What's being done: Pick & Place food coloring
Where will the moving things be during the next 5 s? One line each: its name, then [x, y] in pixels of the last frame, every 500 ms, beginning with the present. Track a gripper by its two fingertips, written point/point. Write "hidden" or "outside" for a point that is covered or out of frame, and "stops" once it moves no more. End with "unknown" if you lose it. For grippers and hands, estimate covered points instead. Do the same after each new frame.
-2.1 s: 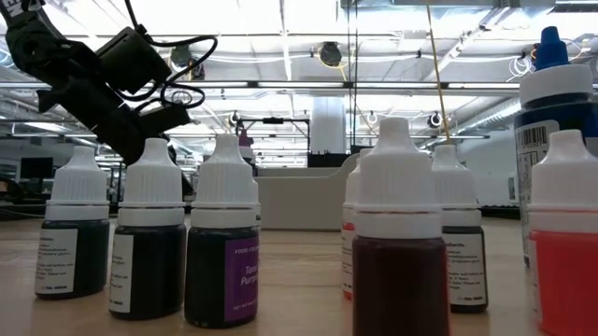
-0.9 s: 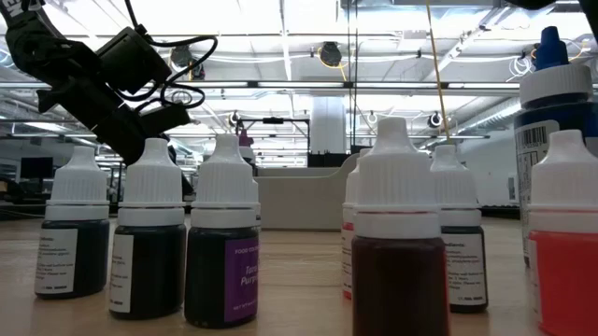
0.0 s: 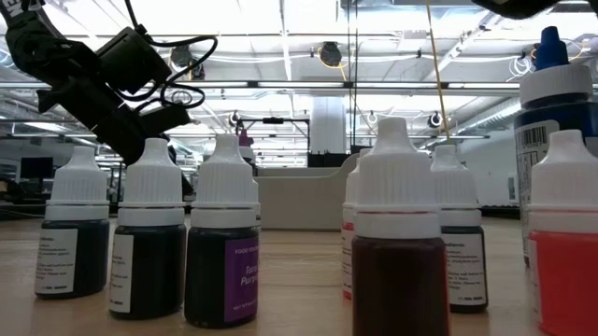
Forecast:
large green food coloring bottle: hidden hidden [332, 9] [301, 104] [290, 144] [284, 163] [281, 171] [277, 178] [272, 179] stops
robot's left gripper: [195, 192]/[196, 193] [195, 192]/[196, 193] [195, 192]/[196, 193] [196, 191]/[196, 193] [196, 191]/[197, 193] [202, 184]/[203, 186] [203, 184]/[203, 186] [207, 179]/[208, 181] stops
robot's right gripper: outside outside outside [310, 90]/[310, 94] [303, 130]/[301, 131] [287, 139]/[287, 139] [294, 162]/[293, 161] [287, 161]/[287, 160] [284, 162]/[284, 161] [279, 160]/[279, 158] [277, 91]/[278, 91]

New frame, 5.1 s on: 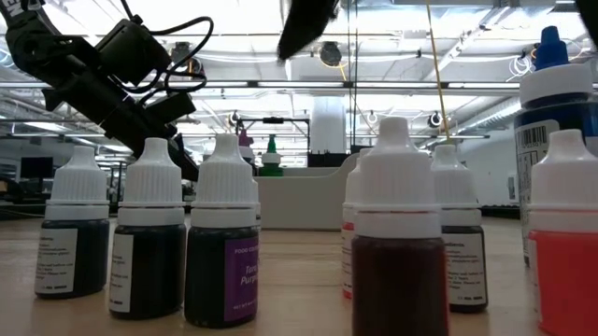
large blue food coloring bottle: [561, 157] [561, 157] [561, 157] [561, 157] [561, 157] [561, 157] [561, 157] [562, 155] [528, 78] [404, 38] [288, 85]
robot's right gripper: [287, 53]/[288, 58] outside outside outside outside/[478, 25] [569, 21]/[481, 66] [574, 59]/[487, 94] [558, 70]/[498, 92] [548, 74]/[510, 90] outside [291, 70]/[292, 75]

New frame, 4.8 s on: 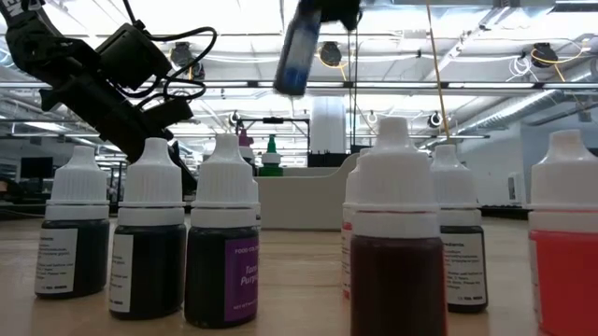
large blue food coloring bottle: [299, 44] [276, 131] [269, 171] [268, 180] stops
robot's left gripper: [202, 188]/[202, 190] [201, 188]/[202, 190] [202, 187]/[202, 189] [202, 187]/[202, 189] [202, 187]/[203, 189] [202, 187]/[202, 189] [206, 184]/[206, 186] [215, 172]/[216, 174] [221, 165]/[221, 166] [227, 143]/[226, 144] outside
robot's right gripper: [303, 12]/[303, 22] [277, 105]/[280, 108] [270, 142]/[273, 142] [269, 152]/[273, 153] [257, 123]/[265, 126] outside outside [473, 19]/[473, 19] [473, 51]/[473, 51] [474, 63]/[474, 63] [474, 63]/[474, 63]

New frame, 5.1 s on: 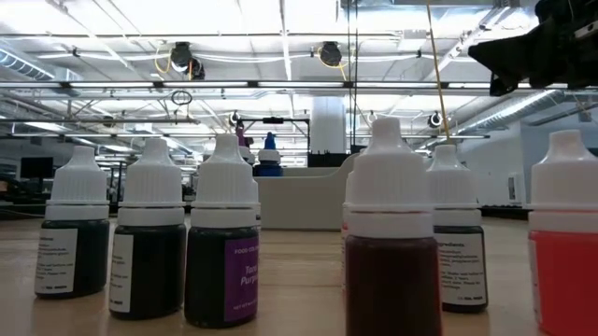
small purple food coloring bottle: [237, 226] [237, 226] [237, 226] [237, 226] [237, 226] [237, 226] [249, 203] [280, 147] [310, 91] [323, 117] [336, 142]
robot's left gripper: outside [271, 42]/[270, 38] [289, 117]/[283, 107] [275, 150]/[257, 130] [265, 196]/[244, 189] [268, 209]/[250, 208] [268, 208]/[252, 209] [263, 208]/[256, 208] [330, 75]/[327, 71] [350, 89]/[351, 88] [351, 143]/[353, 143]

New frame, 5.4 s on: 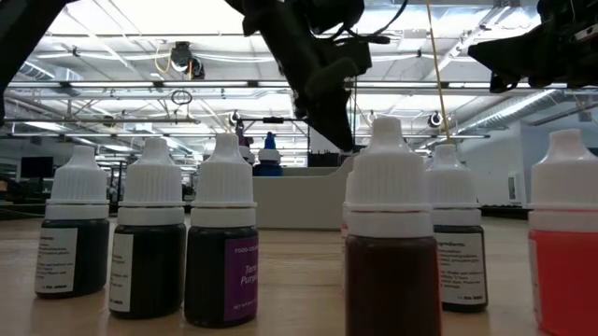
small pink food coloring bottle: [370, 228] [370, 228] [370, 228] hidden hidden hidden hidden hidden hidden [349, 65] [346, 92]
robot's left gripper: [354, 154]/[356, 154] [351, 189]/[354, 190] [348, 196]/[351, 197] [338, 83]/[345, 72] [327, 113]/[317, 101] [363, 201]/[353, 203] [372, 219]/[362, 220] [386, 215]/[381, 214] [384, 215]/[380, 214] [367, 135]/[363, 131] [354, 66]/[355, 63]

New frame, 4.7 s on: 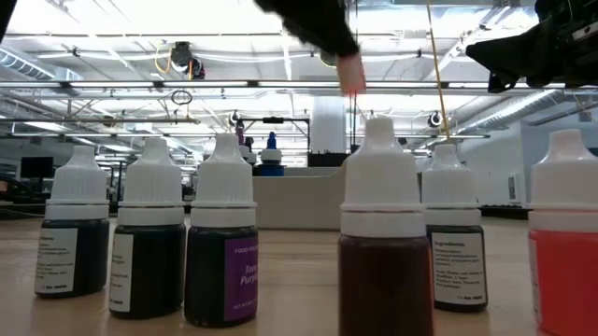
small pink food coloring bottle: [349, 65] [344, 109] [339, 153] hidden hidden hidden hidden hidden hidden hidden hidden
robot's left gripper: [361, 62]/[359, 57] [352, 102]/[354, 101] [347, 154]/[349, 155] [347, 194]/[350, 196] [343, 205]/[346, 207] [344, 188]/[348, 192] [347, 89]/[350, 79] [252, 64]/[231, 34] [153, 120]/[90, 79] [127, 171]/[51, 146] [115, 206]/[33, 197]

